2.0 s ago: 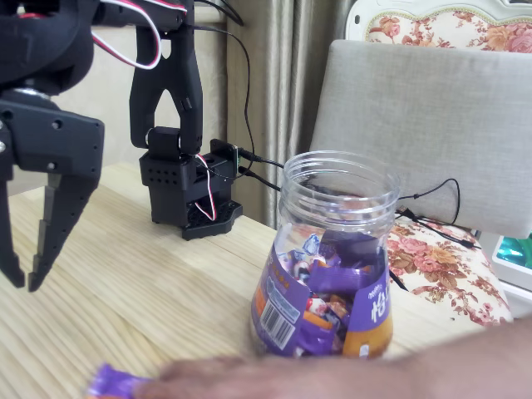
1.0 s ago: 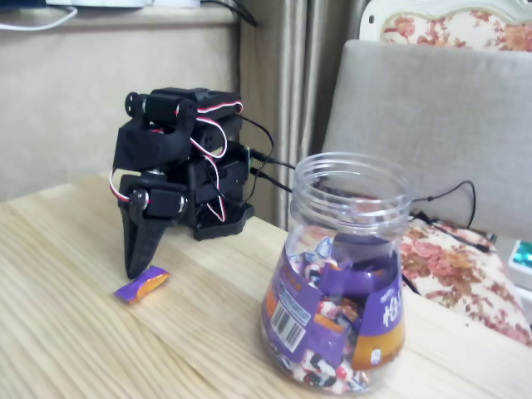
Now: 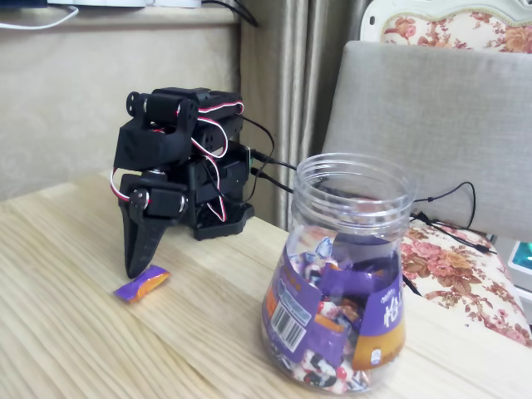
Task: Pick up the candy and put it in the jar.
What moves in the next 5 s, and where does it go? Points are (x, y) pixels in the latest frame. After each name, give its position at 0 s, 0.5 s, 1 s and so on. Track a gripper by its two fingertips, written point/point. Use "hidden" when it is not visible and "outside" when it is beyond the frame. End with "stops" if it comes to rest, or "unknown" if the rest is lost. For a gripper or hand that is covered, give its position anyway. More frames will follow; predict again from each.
black robot gripper: (130, 278)/(135, 275) (130, 278)/(135, 275) (135, 280)/(136, 277) (126, 280)/(131, 282) (103, 279)/(109, 283) (84, 241)/(89, 248) (66, 195)/(72, 203) (51, 167)/(71, 176) (76, 218)/(121, 219) (82, 242)/(145, 241) (96, 260)/(156, 261)

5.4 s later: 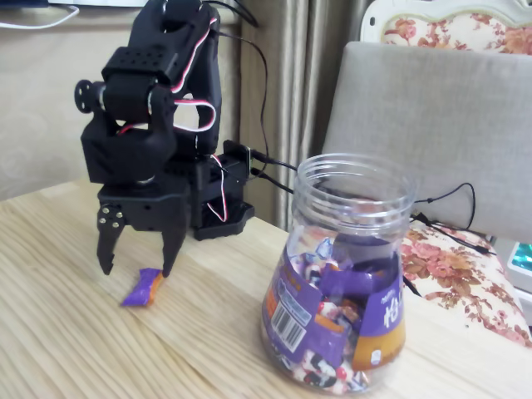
purple and orange wrapped candy: (145, 288) (145, 288) (146, 276) (152, 234) (157, 193) (172, 155) (295, 88) (350, 137) (349, 190) (347, 242) (346, 284)
black robot gripper: (107, 273)/(165, 277) (116, 290)/(165, 293) (132, 283)/(160, 283) (140, 244)/(168, 240) (148, 205)/(176, 198) (169, 169)/(192, 160) (306, 88)/(300, 100) (348, 133)/(330, 129) (251, 137)/(243, 137) (153, 142)/(155, 145) (64, 156)/(73, 162)

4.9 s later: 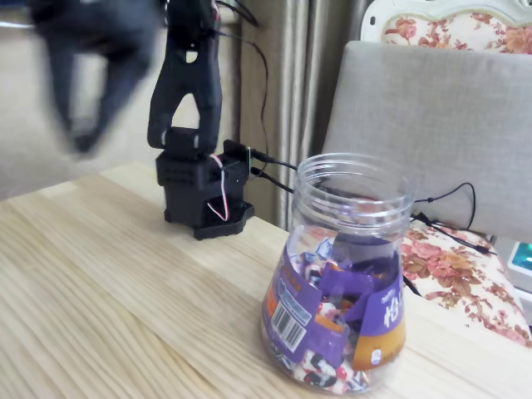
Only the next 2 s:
black robot gripper: (76, 145)/(86, 151) (15, 197)/(23, 203) (19, 223)/(25, 230) (31, 243)/(35, 250) (41, 255)/(45, 262)

